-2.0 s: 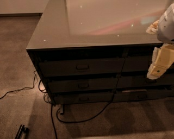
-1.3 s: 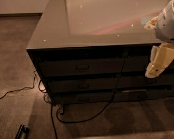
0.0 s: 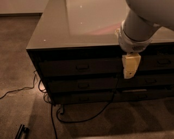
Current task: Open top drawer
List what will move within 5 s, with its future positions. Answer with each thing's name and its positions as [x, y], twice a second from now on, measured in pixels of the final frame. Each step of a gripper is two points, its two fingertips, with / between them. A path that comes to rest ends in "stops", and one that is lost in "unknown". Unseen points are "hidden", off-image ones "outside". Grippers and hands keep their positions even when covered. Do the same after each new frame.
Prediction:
robot gripper: [126, 77]/[116, 33] [119, 78]/[111, 37] [112, 78]/[106, 40] [109, 79]/[103, 41] [106, 79]/[100, 42] [100, 82]/[94, 50] [97, 84]/[91, 56] [98, 85]/[92, 59] [99, 86]/[95, 62] [100, 86]/[97, 64] [99, 84]/[96, 61]

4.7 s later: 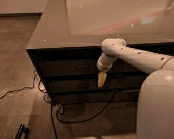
dark gray drawer: [82, 66] [82, 66] [82, 66] [82, 66] [82, 66] [82, 66] [82, 66] [82, 66] [82, 68] [82, 69] [82, 70]
robot gripper: [100, 87]/[97, 64] [99, 83]/[96, 59] [98, 81]/[96, 55] [97, 80]/[95, 54] [95, 81]/[94, 57] [96, 81]/[94, 58] [97, 80]/[95, 59] [97, 79]/[96, 60] [97, 75]/[96, 63] [97, 72]/[96, 65] [97, 73]/[96, 65]

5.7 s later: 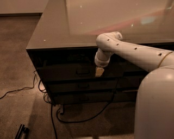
dark gray drawer: [82, 70] [82, 70] [82, 70] [82, 70] [82, 72] [82, 75] [83, 76] [83, 78] stops
green snack bag: [79, 56] [79, 56] [79, 56] [79, 57] [80, 59] [80, 62] [80, 64] [80, 65] stops
robot gripper: [97, 76]/[96, 64] [99, 83]/[96, 61] [99, 86]/[95, 62] [100, 88]/[96, 64] [100, 86]/[97, 69] [100, 82]/[98, 74] [100, 81]/[98, 76] [101, 83]/[99, 77] [102, 87]/[98, 71] [103, 91]/[97, 66] [104, 91]/[98, 65]

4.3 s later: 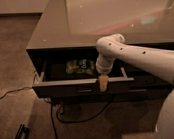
dark gray drawer: [83, 79] [83, 79] [83, 79] [83, 79] [83, 79] [83, 79] [83, 79] [83, 79] [83, 79] [83, 81] [83, 83]
green snack bag: [80, 67] [80, 67] [80, 67] [80, 67] [80, 67] [80, 67] [80, 67] [80, 67] [80, 67] [80, 69] [80, 71]
robot gripper: [103, 91]/[97, 67] [104, 91]/[98, 65] [104, 91]/[98, 64] [105, 89]/[98, 64] [104, 82]/[100, 68] [103, 75]/[101, 72] [104, 75]/[103, 73] [106, 76]/[104, 74] [103, 77]/[102, 75] [103, 81]/[102, 78] [103, 84]/[102, 81]

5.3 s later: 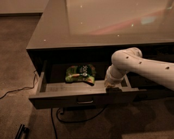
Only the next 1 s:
robot gripper: [107, 88]/[105, 85] [108, 90]/[107, 88] [108, 91]/[107, 88]

